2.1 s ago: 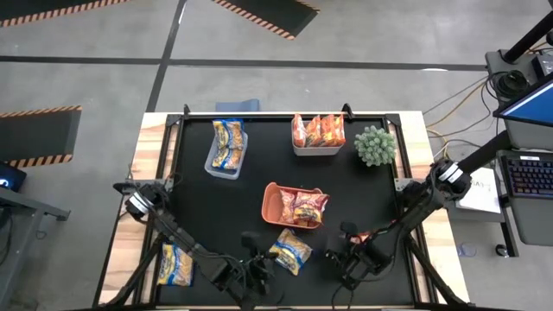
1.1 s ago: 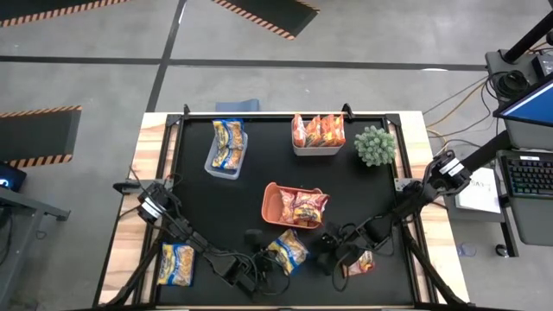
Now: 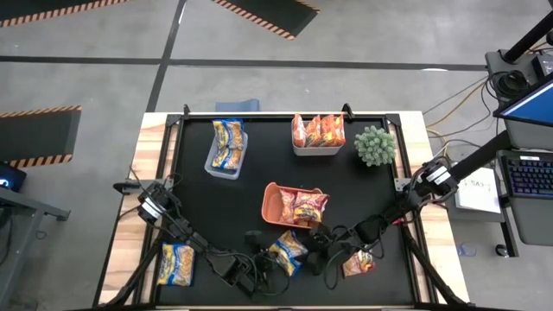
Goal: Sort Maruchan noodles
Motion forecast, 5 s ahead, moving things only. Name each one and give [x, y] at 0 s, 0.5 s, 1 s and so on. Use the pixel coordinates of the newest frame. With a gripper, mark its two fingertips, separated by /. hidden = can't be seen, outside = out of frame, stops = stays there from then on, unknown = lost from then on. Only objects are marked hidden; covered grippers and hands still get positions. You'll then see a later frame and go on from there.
blue and yellow noodle packet: [288, 252] [288, 253] [287, 254] [287, 255] [285, 254] [281, 245] [272, 226] [275, 203] stops
left gripper: [277, 253]/[280, 258] [277, 254]/[281, 264] [273, 250]/[276, 266] [267, 244]/[269, 266] [258, 233]/[260, 262] [241, 206]/[242, 239] [224, 183]/[223, 219] [215, 174]/[213, 214] [222, 183]/[214, 220] [238, 200]/[223, 233] [258, 200]/[249, 230]
right gripper: [295, 250]/[300, 264] [296, 252]/[299, 259] [296, 251]/[299, 256] [296, 250]/[298, 254] [295, 247]/[297, 251] [292, 237]/[294, 241] [281, 216]/[283, 221] [279, 192]/[282, 197] [281, 189]/[287, 197] [292, 176]/[301, 192] [311, 168]/[324, 184]

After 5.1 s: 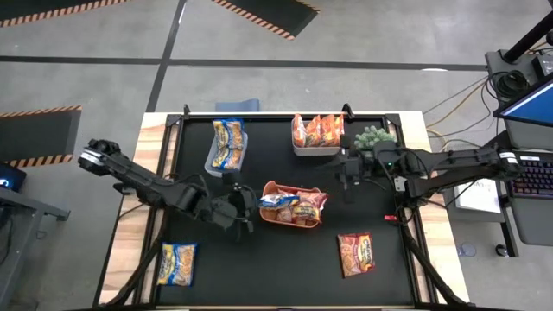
blue and yellow noodle packet: [277, 201] [277, 201] [279, 200] [279, 197] [256, 166] [233, 145] [225, 143] [225, 145] [224, 148] [222, 150] [221, 152]
left gripper: [261, 199]/[254, 228] [275, 200]/[268, 225] [276, 201]/[272, 215] [274, 199]/[274, 205] [249, 171]/[249, 176] [229, 151]/[230, 156] [224, 148]/[226, 154] [224, 150]/[226, 155] stops
right gripper: [314, 168]/[328, 182] [321, 167]/[332, 177] [321, 167]/[331, 177] [321, 167]/[331, 176] [321, 167]/[331, 176] [321, 167]/[331, 176] [321, 165]/[330, 175] [318, 154]/[325, 163] stops

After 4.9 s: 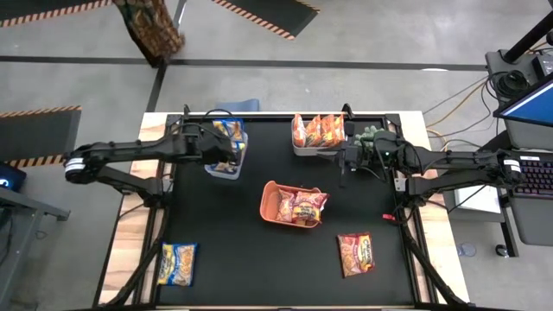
left gripper: [222, 153]/[224, 158] [221, 153]/[223, 158] [220, 153]/[222, 158] [222, 152]/[227, 160] [227, 156]/[232, 163] [230, 159]/[233, 164] [228, 167]/[232, 173] [218, 198]/[222, 206] [199, 239]/[204, 247] [181, 259]/[188, 268] [179, 262]/[185, 270]

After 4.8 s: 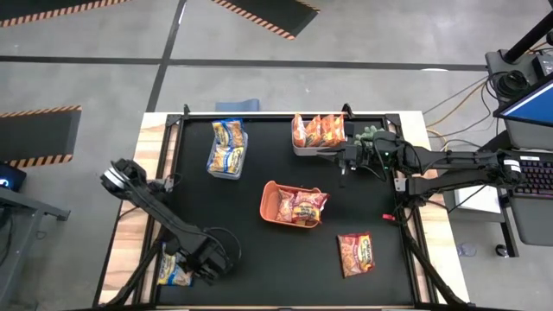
blue and yellow noodle packet: [177, 264] [177, 264] [192, 262] [207, 259] [221, 257] [222, 257] [223, 256] [223, 256] [225, 256] [231, 251] [239, 234]
left gripper: [179, 262]/[186, 270] [180, 263]/[185, 270] [192, 260]/[198, 267] [205, 258]/[210, 264] [218, 256]/[223, 262] [210, 237]/[213, 251] [214, 239]/[213, 257] [219, 241]/[213, 263] [222, 246]/[216, 263] [226, 247]/[224, 253] [232, 230]/[230, 236]

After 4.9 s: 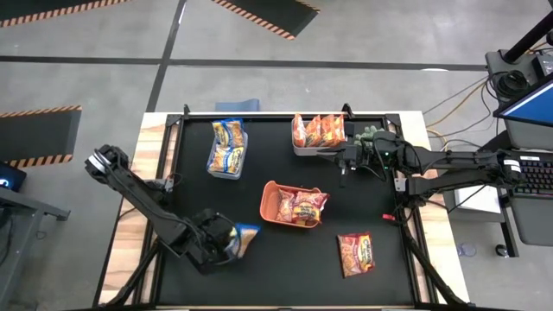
blue and yellow noodle packet: [240, 241] [236, 205] [229, 143] [228, 141] [231, 143] [231, 144] [231, 146] [231, 148] stops
left gripper: [233, 238]/[231, 244] [228, 201]/[227, 207] [223, 149]/[225, 155] [224, 147]/[226, 153] [226, 150]/[228, 156] [227, 152]/[229, 159] [227, 154]/[229, 160] [226, 154]/[228, 160] [226, 155]/[227, 161] stops

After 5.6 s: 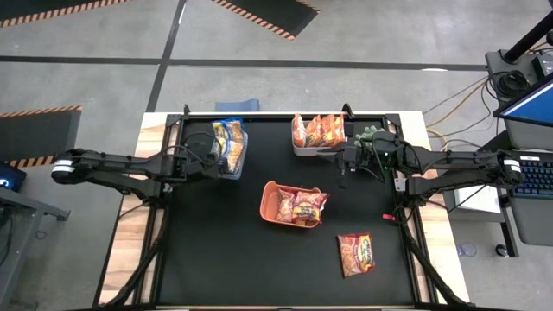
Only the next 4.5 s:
left gripper: [222, 153]/[226, 168] [224, 154]/[227, 165] [230, 156]/[232, 164] [232, 156]/[235, 163] [232, 155]/[234, 161] [232, 154]/[235, 160] [233, 154]/[236, 160] [232, 158]/[235, 164] [234, 163]/[236, 169] [236, 167]/[238, 173]
right gripper: [316, 152]/[322, 161] [316, 152]/[322, 161] [316, 152]/[322, 161] [316, 152]/[322, 161] [316, 152]/[322, 161] [316, 152]/[322, 161] [317, 152]/[322, 161] [319, 161]/[325, 172] [326, 197]/[335, 213] [334, 234]/[345, 254]

